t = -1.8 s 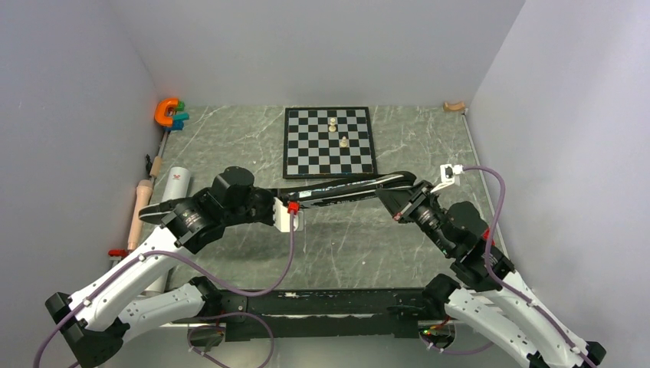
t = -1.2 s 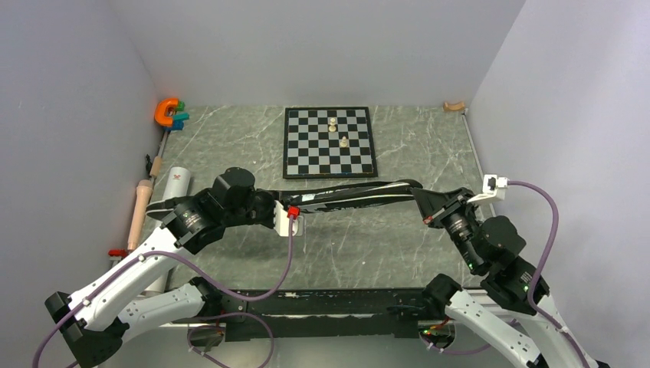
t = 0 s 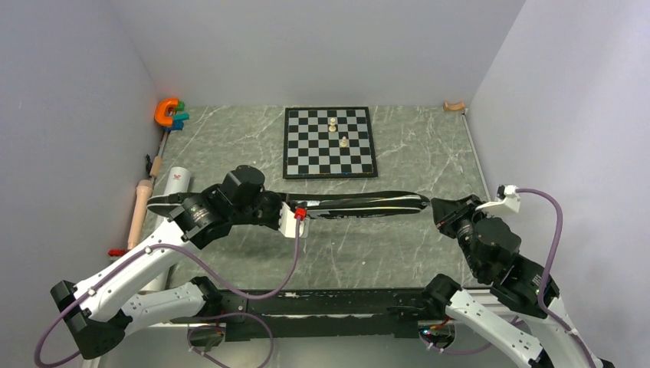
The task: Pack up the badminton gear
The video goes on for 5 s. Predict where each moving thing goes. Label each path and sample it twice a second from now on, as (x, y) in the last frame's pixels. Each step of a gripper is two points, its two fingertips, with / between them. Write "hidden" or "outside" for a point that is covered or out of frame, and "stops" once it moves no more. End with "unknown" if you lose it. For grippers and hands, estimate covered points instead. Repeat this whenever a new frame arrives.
black SPORT racket bag: (285, 205) (294, 225) (301, 232) (306, 233) (309, 237) (312, 245) stops
robot's left gripper: (296, 205)/(296, 206) (303, 224)/(302, 224) (322, 239)/(322, 240) (341, 224)/(341, 224) (349, 219)/(349, 219) (344, 224)/(344, 225) (331, 200)/(333, 226) (233, 131)/(257, 145) (193, 164)/(221, 165) (162, 183)/(192, 178) (159, 208)/(186, 201)
robot's right gripper: (434, 198)/(437, 200) (457, 176)/(474, 188) (432, 172)/(451, 183) (421, 174)/(441, 184) (412, 173)/(433, 183) (406, 172)/(426, 184) (402, 169)/(428, 185) (415, 157)/(442, 172) (426, 159)/(454, 172) (426, 170)/(454, 183) (425, 166)/(452, 181)

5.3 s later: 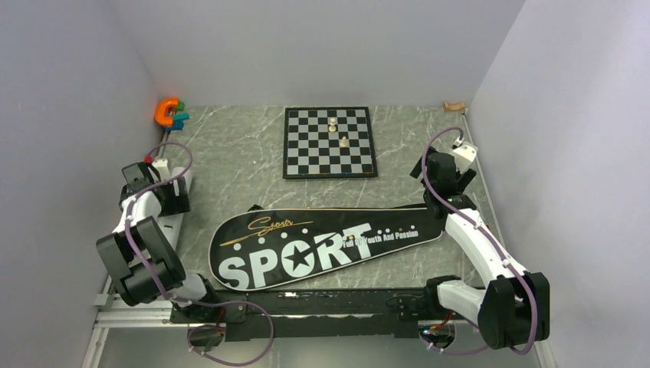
white shuttlecock tube: (168, 231) (184, 216) (265, 188) (306, 190) stops
robot's left gripper: (161, 213)/(187, 208) (190, 205)/(192, 205) (278, 172)/(281, 177) (322, 194)/(323, 199) (321, 183)/(328, 207) (245, 139)/(269, 158) (212, 185)/(240, 193) (211, 177)/(239, 183) (203, 178)/(232, 182) (206, 181)/(235, 186) (204, 176)/(232, 180)
robot's right gripper: (425, 166)/(451, 181) (425, 168)/(451, 184) (429, 165)/(454, 183) (433, 165)/(458, 183) (433, 166)/(458, 184) (440, 175)/(466, 192) (436, 179)/(463, 193) (422, 182)/(449, 191) (419, 179)/(447, 186) (418, 180)/(446, 186) (425, 174)/(452, 182)

